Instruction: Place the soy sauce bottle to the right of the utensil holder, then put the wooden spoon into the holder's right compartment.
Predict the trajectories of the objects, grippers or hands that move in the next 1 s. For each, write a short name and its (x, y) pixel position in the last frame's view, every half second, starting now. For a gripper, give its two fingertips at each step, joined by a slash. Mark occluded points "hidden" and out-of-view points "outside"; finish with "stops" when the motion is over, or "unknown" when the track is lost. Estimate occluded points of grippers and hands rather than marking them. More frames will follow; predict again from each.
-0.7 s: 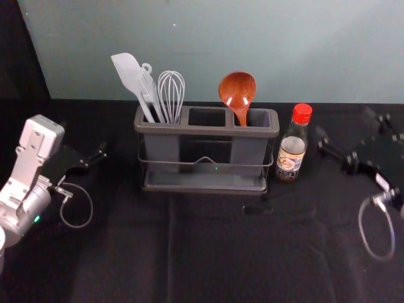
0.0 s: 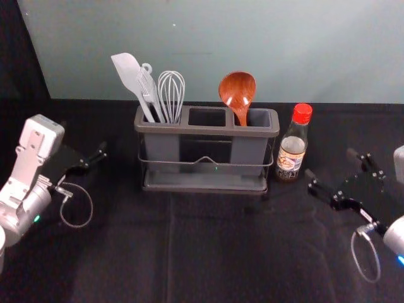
robot's right gripper: (308, 175)/(347, 154) (300, 153)/(339, 134) (303, 153)/(342, 135)

